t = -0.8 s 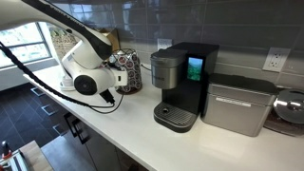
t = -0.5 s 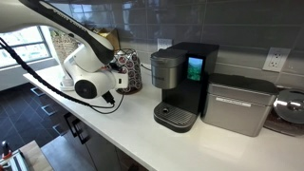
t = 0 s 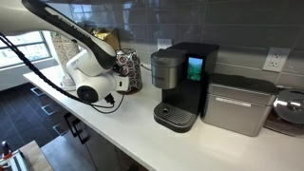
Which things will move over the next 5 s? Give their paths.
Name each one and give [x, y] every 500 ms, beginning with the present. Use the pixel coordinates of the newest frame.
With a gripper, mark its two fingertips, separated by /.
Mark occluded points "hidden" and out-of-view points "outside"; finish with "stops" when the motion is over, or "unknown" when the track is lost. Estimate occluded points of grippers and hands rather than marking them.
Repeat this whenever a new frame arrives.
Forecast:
gripper: [126, 75]/[121, 68] [126, 75]/[121, 68] [126, 75]/[121, 68] [126, 76]/[121, 69] [124, 76]/[119, 70] [123, 75]/[118, 68] [122, 75]/[117, 68] [121, 74]/[116, 68] [121, 74]/[116, 68] [122, 77]/[113, 65] [121, 77]/[113, 65]

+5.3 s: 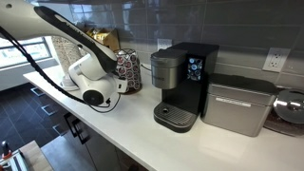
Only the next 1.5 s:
gripper: [121, 77]/[113, 66] [124, 79]/[114, 67] [119, 74]/[107, 65] [110, 70]/[96, 65]

